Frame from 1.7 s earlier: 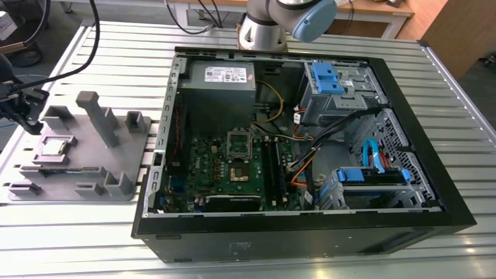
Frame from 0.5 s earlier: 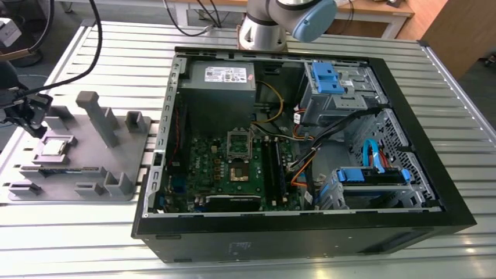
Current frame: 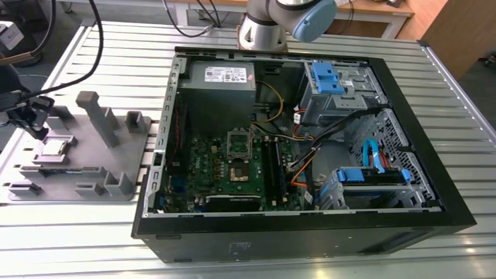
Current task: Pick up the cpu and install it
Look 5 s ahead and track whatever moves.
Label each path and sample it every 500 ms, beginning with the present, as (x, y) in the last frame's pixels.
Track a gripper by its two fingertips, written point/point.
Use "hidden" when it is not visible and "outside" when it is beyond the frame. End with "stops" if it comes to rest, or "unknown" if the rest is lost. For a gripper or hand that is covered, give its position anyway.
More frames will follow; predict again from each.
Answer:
gripper: (45, 155)/(45, 155) (46, 156)/(45, 156) (47, 157)/(46, 157) (47, 157)/(46, 157) (47, 157)/(46, 157) (47, 157)/(47, 157) (48, 158)/(48, 158) (49, 160)/(49, 160) stops

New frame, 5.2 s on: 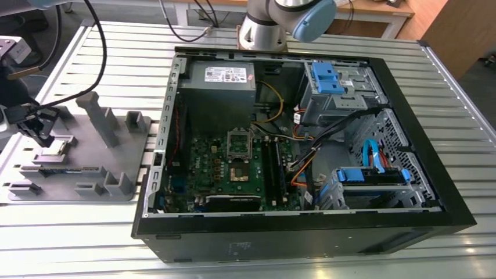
gripper: (51, 163)/(51, 163) (51, 163)/(51, 163) (52, 163)/(51, 163) (58, 163)/(45, 163) (62, 163)/(40, 163) (63, 162)/(38, 162) (65, 164)/(40, 164) (68, 166)/(43, 166) stops

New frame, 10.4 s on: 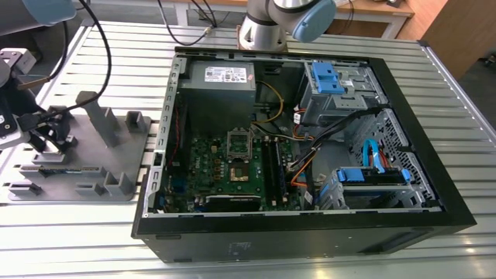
silver square CPU chip: (52, 146) (51, 145) (50, 143) (49, 142) (47, 141) (46, 140) (45, 139) (44, 137) (41, 135) stops
gripper: (67, 168)/(48, 169) (66, 167)/(46, 168) (64, 165)/(45, 166) (62, 163)/(43, 164) (62, 163)/(43, 163) (62, 163)/(42, 163) (61, 162)/(42, 163) (60, 160)/(40, 161) (57, 157)/(37, 158) stops

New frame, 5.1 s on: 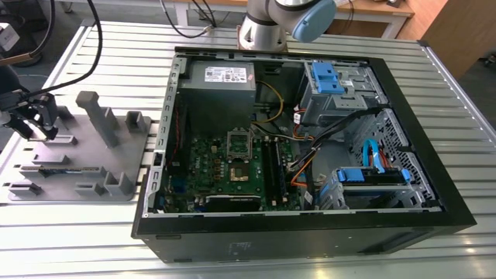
silver square CPU chip: (39, 133) (38, 133) (37, 132) (36, 131) (36, 131) (35, 130) (34, 128) (33, 127) stops
gripper: (55, 155)/(35, 156) (55, 154)/(34, 155) (54, 153)/(33, 154) (53, 152)/(32, 153) (53, 152)/(32, 153) (52, 151)/(31, 152) (50, 149)/(30, 150) (50, 148)/(29, 149) stops

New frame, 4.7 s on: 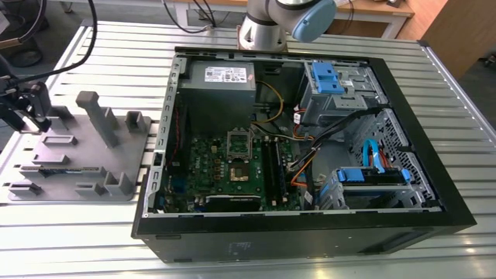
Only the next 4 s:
silver square CPU chip: (32, 126) (31, 125) (30, 124) (29, 124) (29, 123) (27, 122) (26, 120) (23, 116) (20, 113)
gripper: (48, 147)/(27, 148) (47, 146)/(26, 147) (46, 144)/(24, 145) (46, 144)/(24, 145) (46, 144)/(24, 145) (45, 143)/(23, 144) (43, 141)/(21, 142) (41, 138)/(18, 139) (38, 135)/(15, 136)

